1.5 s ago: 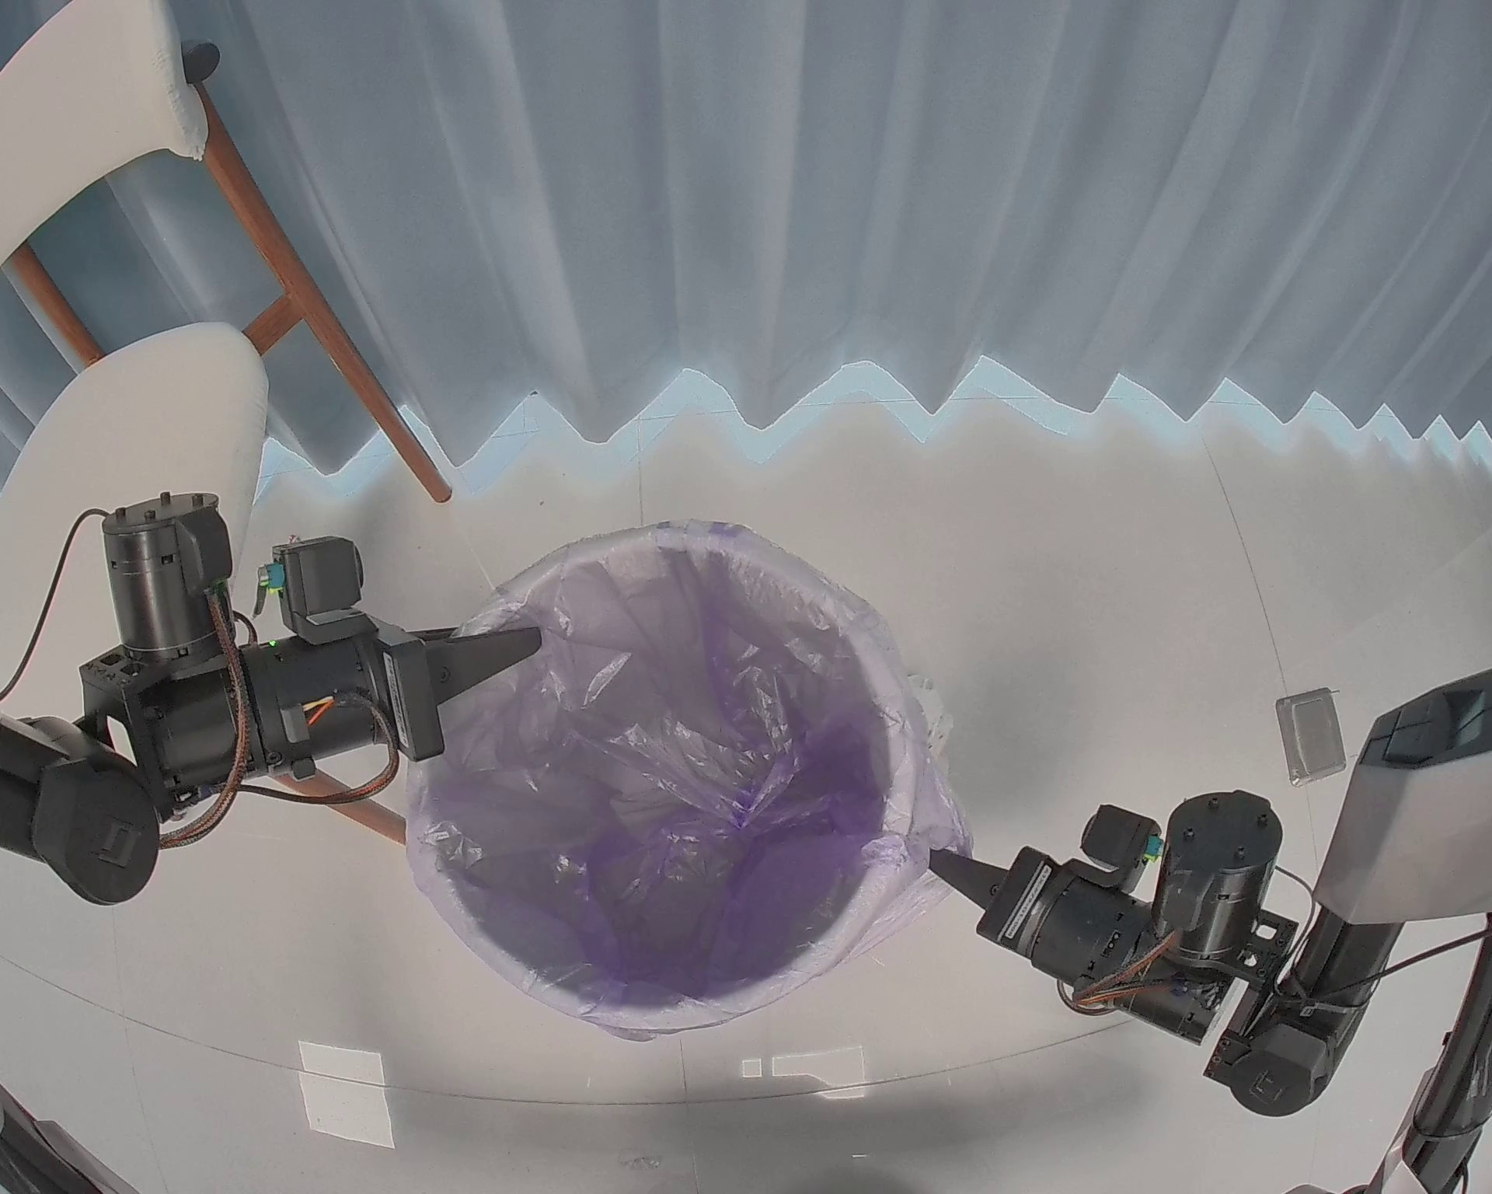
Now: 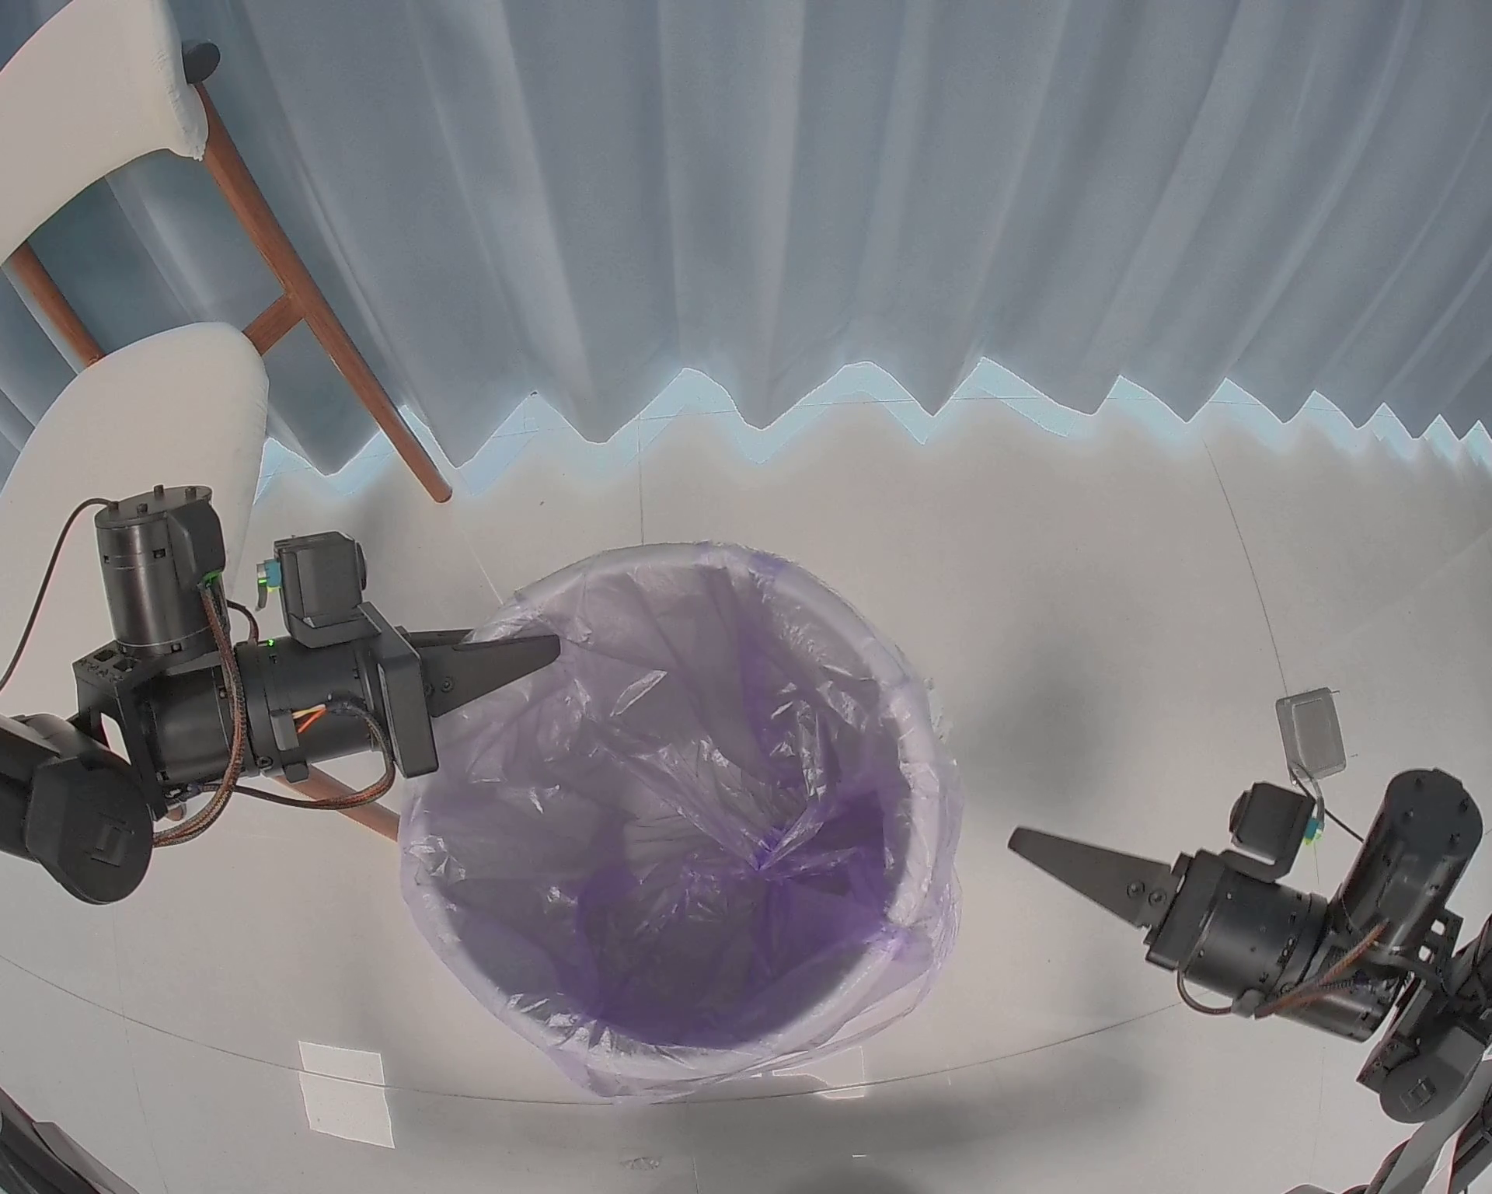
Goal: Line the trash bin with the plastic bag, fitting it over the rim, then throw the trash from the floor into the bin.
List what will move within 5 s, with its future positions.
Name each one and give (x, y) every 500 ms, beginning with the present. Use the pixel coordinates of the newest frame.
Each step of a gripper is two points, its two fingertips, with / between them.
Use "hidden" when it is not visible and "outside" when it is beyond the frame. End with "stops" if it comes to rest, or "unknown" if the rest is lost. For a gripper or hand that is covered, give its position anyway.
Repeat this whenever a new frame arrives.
round trash bin: (681, 809) (702, 862) (724, 916) (740, 957) (752, 967) (763, 983) (761, 990) (766, 995) (776, 987) (768, 862) (767, 643)
purple plastic bag: (681, 818) (702, 871) (724, 923) (740, 964) (752, 974) (763, 988) (761, 995) (766, 999) (776, 989) (764, 877) (761, 665)
robot's left gripper: (541, 633)/(550, 639) (599, 665)/(609, 673) (655, 738)/(664, 750) (674, 780)/(684, 794) (687, 788)/(697, 801) (714, 808)/(725, 823) (711, 811)/(723, 827) (686, 752)/(775, 865) (592, 673)/(690, 766) (399, 729)/(495, 746) (330, 698)/(418, 687)
robot's right gripper: (1016, 854)/(1052, 870) (963, 693)/(1032, 726) (1004, 540)/(1074, 519) (960, 842)/(1008, 716) (877, 910)/(960, 787) (860, 930)/(942, 821) (876, 888)/(889, 872) (878, 893)/(891, 876) (893, 894)/(907, 879) (932, 823)/(950, 816) (925, 657)/(940, 672)

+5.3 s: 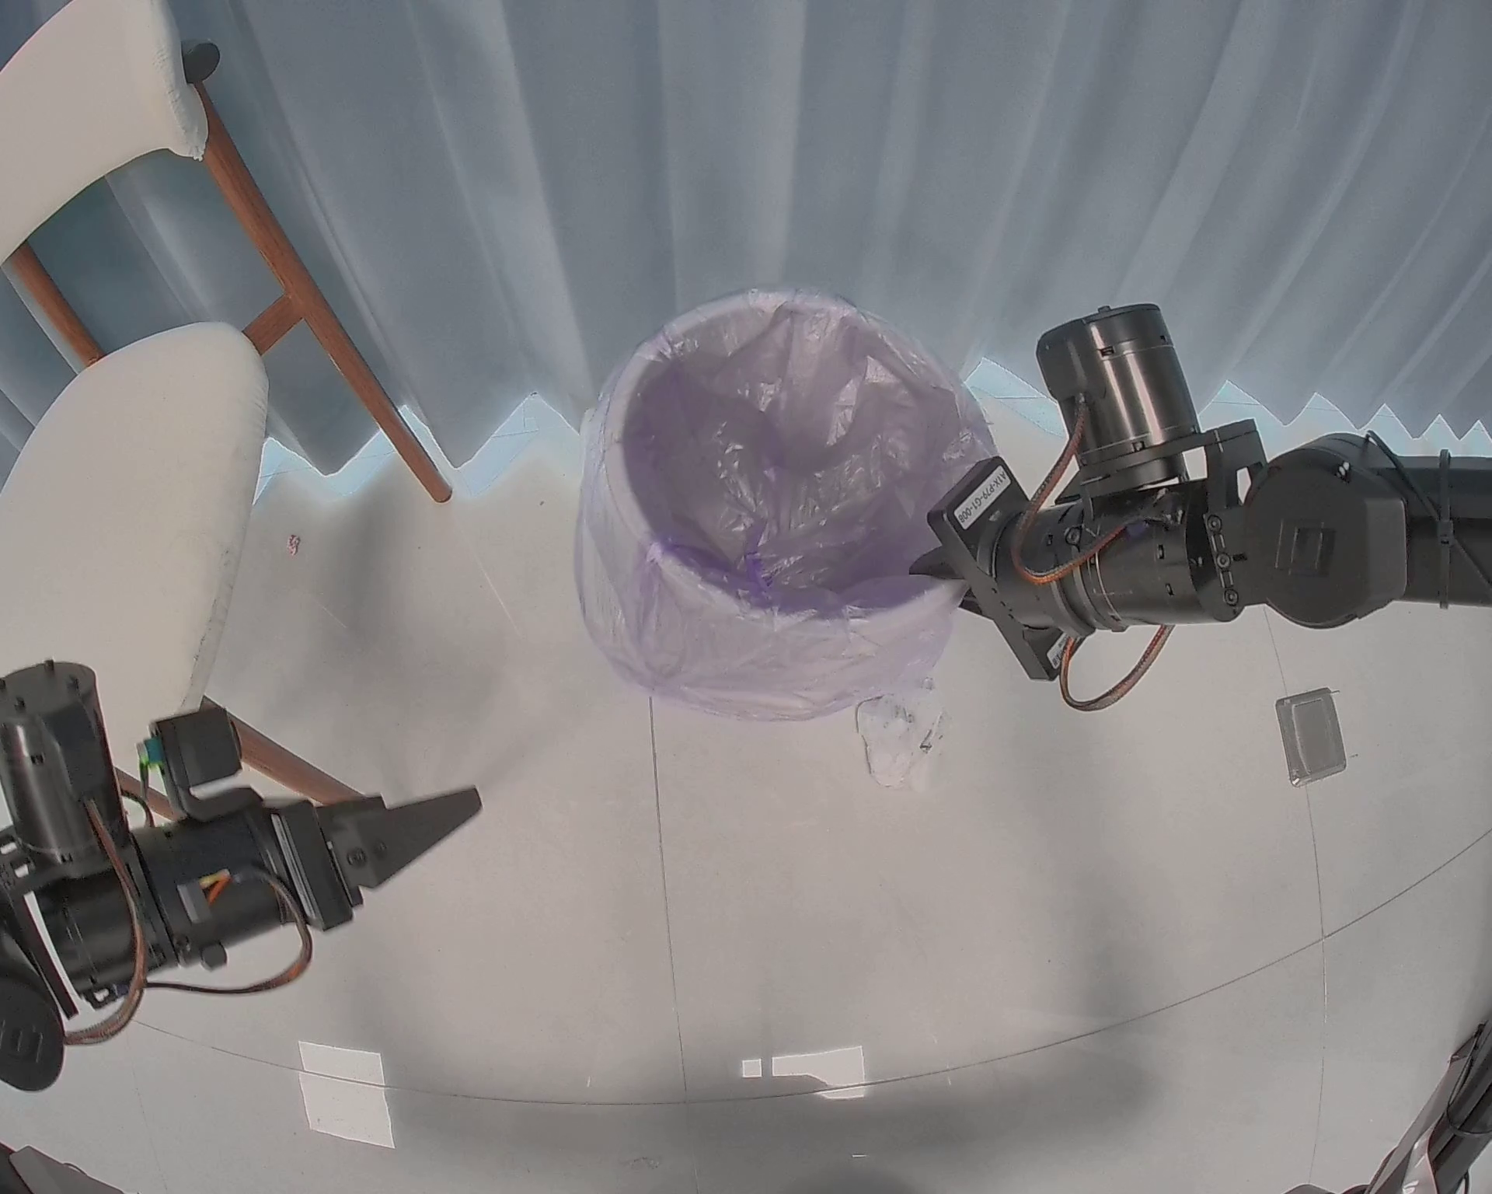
round trash bin: (781, 492) (777, 463) (774, 439) (768, 430) (759, 438) (760, 430) (768, 413) (772, 408) (741, 484) (684, 590) (643, 657)
purple plastic bag: (779, 504) (775, 475) (770, 449) (763, 440) (754, 449) (754, 445) (760, 432) (764, 425) (735, 503) (682, 604) (643, 666)
robot's left gripper: (380, 800)/(470, 798) (475, 912)/(552, 848) (561, 803)/(612, 698) (627, 791)/(670, 685) (628, 757)/(667, 649) (610, 759)/(646, 656) (568, 774)/(599, 676) (564, 817)/(595, 723) (552, 859)/(587, 768) (380, 792)/(404, 731) (317, 765)/(336, 706)
robot's right gripper: (915, 579)/(928, 597) (893, 549)/(904, 568) (893, 533)/(904, 553) (889, 531)/(901, 552) (881, 539)/(893, 560) (889, 530)/(901, 552) (899, 509)/(911, 531) (905, 503)/(916, 526) (872, 554)/(884, 575) (789, 673)/(803, 687) (756, 724)/(771, 733)

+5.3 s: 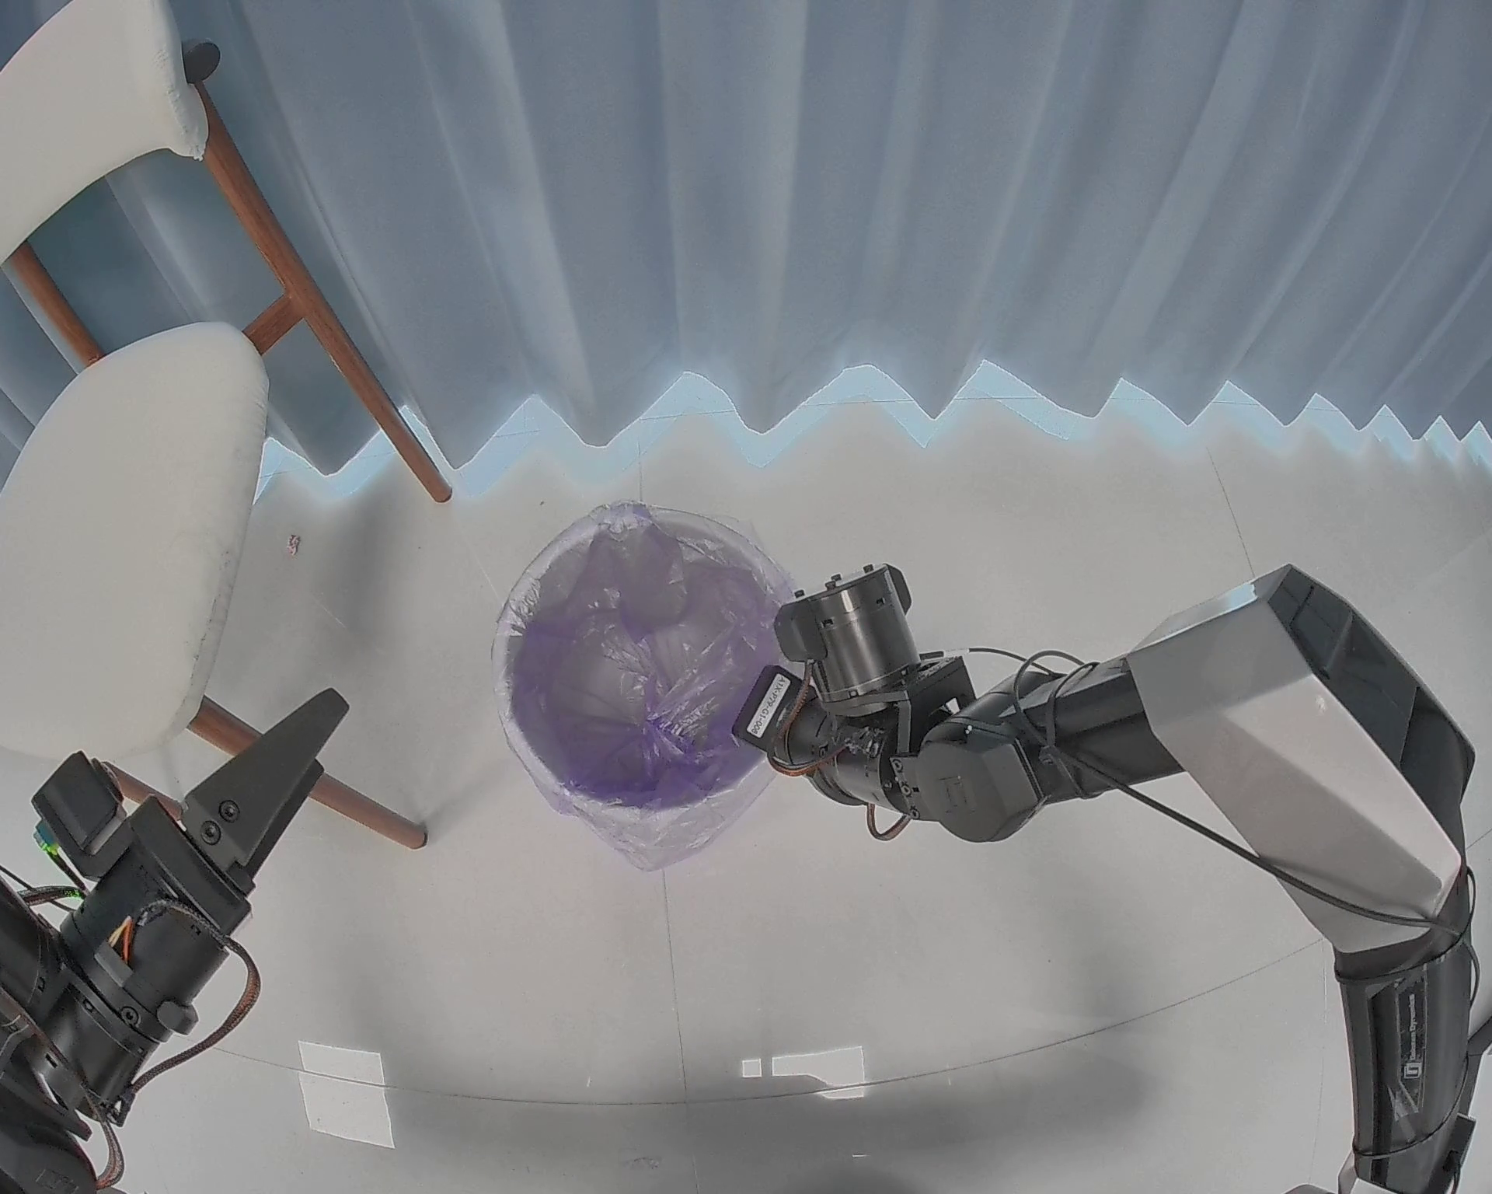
robot's left gripper: (309, 760)/(327, 702) (308, 759)/(328, 703) (308, 758)/(333, 708) (314, 760)/(344, 716) (354, 798)/(410, 774) (351, 786)/(422, 742) (405, 917)/(491, 879) (460, 857)/(542, 828) (464, 788)/(540, 755) (456, 794)/(530, 759) (449, 781)/(524, 742)
robot's right gripper: (761, 727)/(776, 735) (767, 731)/(781, 739) (768, 741)/(781, 748) (731, 676)/(829, 729) (755, 612)/(859, 679) (919, 727)/(1019, 789) (984, 724)/(1076, 784) (1003, 693)/(1091, 759) (1007, 678)/(1092, 749) (1009, 660)/(1093, 734) (1012, 685)/(1097, 756)

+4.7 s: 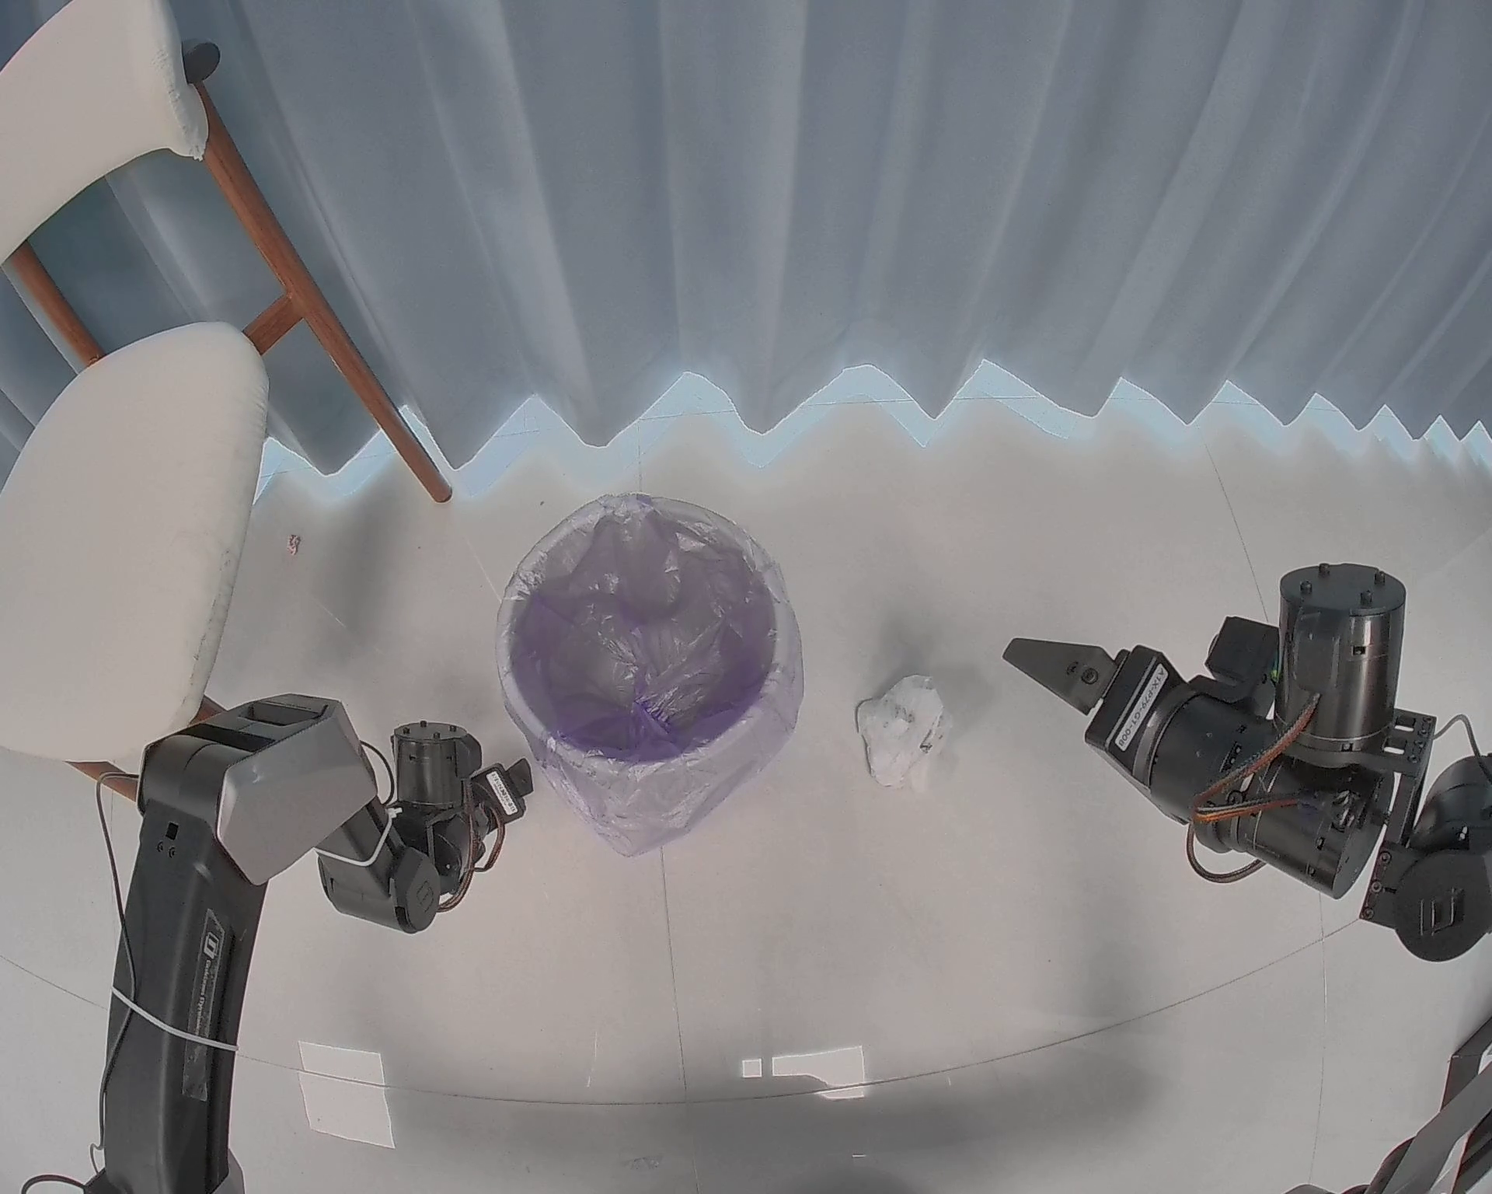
round trash bin: (643, 655) (643, 655) (643, 655) (644, 665) (646, 707) (646, 731) (646, 755) (646, 760) (646, 760) (655, 761) (700, 767)
purple plastic bag: (648, 667) (648, 667) (648, 667) (648, 676) (648, 716) (648, 739) (648, 763) (648, 767) (648, 767) (657, 768) (701, 773)
crumpled white paper: (902, 730) (902, 730) (902, 730) (903, 738) (907, 774) (908, 795) (909, 817) (903, 821) (963, 810) (1027, 825) (965, 798)
robot's left gripper: (446, 797)/(521, 760) (452, 779)/(530, 737) (396, 737)/(484, 684) (259, 657)/(320, 590) (125, 577)/(138, 502) (78, 605)/(73, 546) (61, 604)/(57, 545) (75, 635)/(76, 581) (95, 649)/(94, 601) (151, 658)/(134, 623) (193, 728)/(155, 684)
robot's right gripper: (1009, 664)/(1094, 738) (1019, 703)/(1105, 771) (1057, 825)/(1151, 870) (1063, 917)/(1169, 927) (985, 885)/(1088, 884) (898, 833)/(993, 835) (875, 818)/(966, 821) (909, 822)/(924, 822) (984, 793)/(991, 794) (1110, 855)/(1119, 855) (1153, 864)/(1159, 862)

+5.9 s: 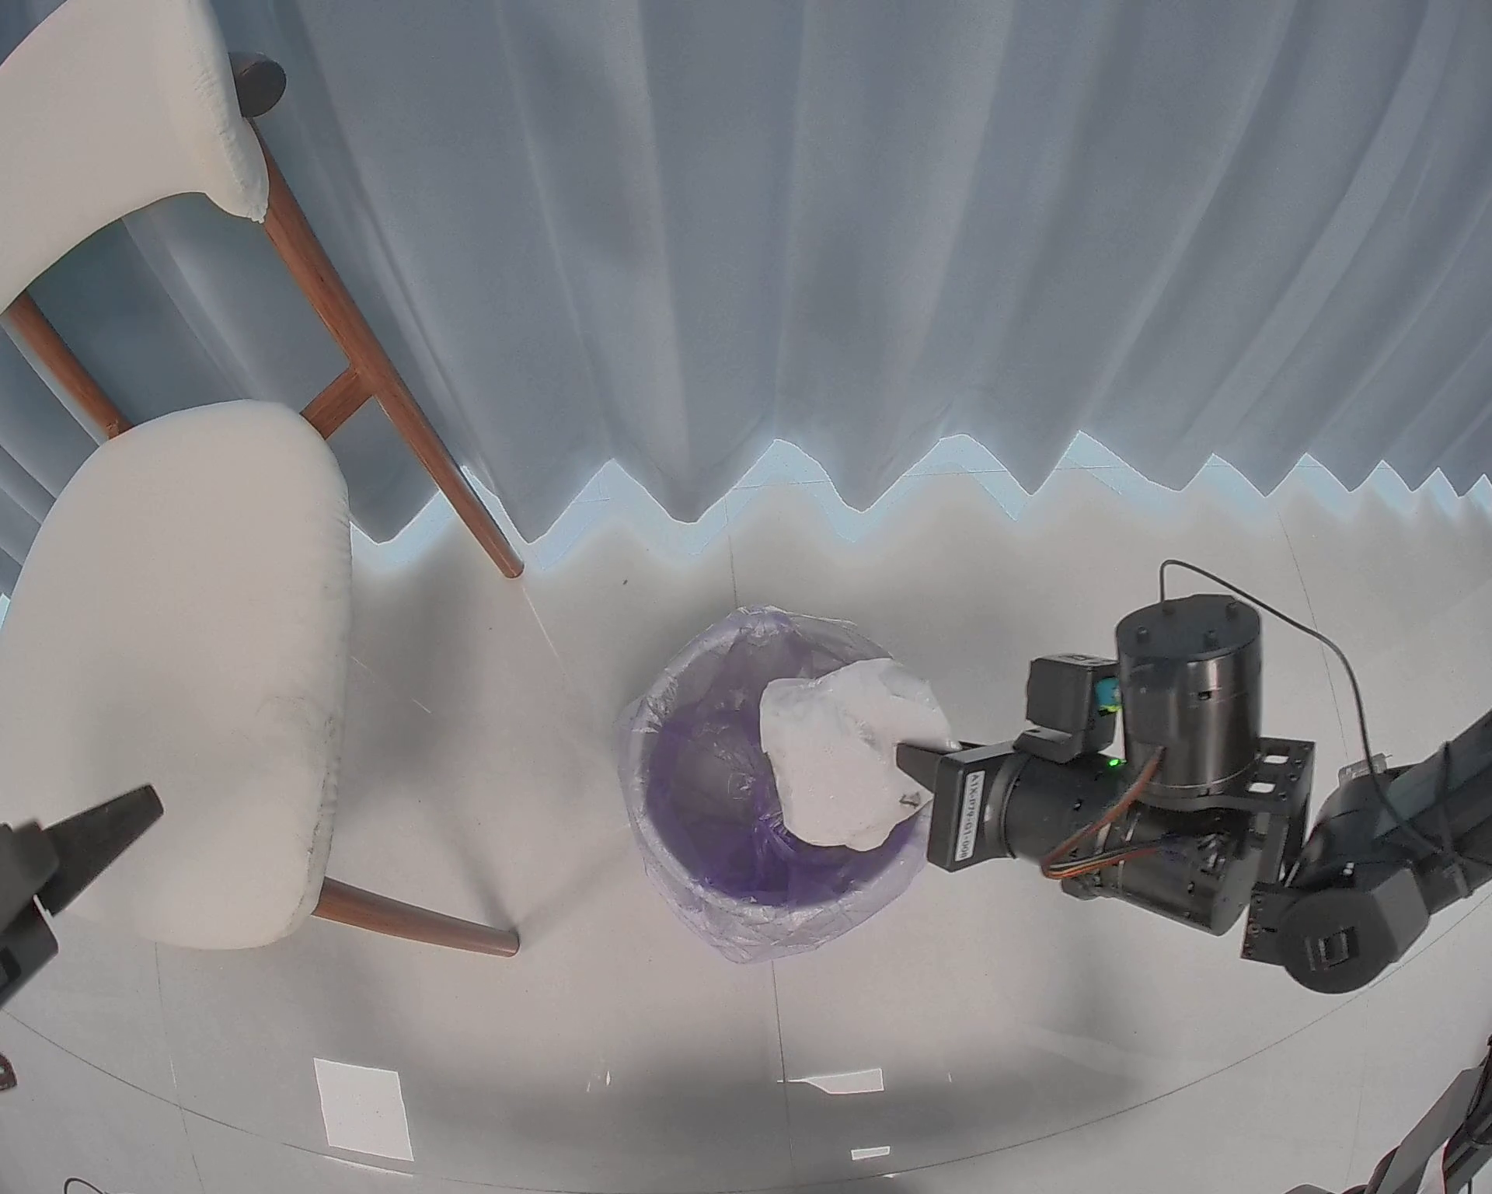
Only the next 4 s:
crumpled white paper: (853, 751) (817, 764) (789, 776) (767, 786) stops
robot's left gripper: (138, 791)/(23, 842) (105, 863)/outside (75, 851)/outside (73, 892)/outside (124, 1021)/outside (156, 1033)/(242, 1176) (78, 1004)/(179, 1060) (95, 1016)/(208, 1087) (97, 1017)/(209, 1087)
robot's right gripper: (902, 763)/(912, 761) (827, 759)/(837, 758) (818, 770)/(827, 769) (785, 733)/(901, 736) (1096, 602)/(1203, 633) (1379, 734)/(1449, 746) (1383, 1002)/(1459, 937) (1385, 1029)/(1461, 954) (1392, 1018)/(1469, 952)

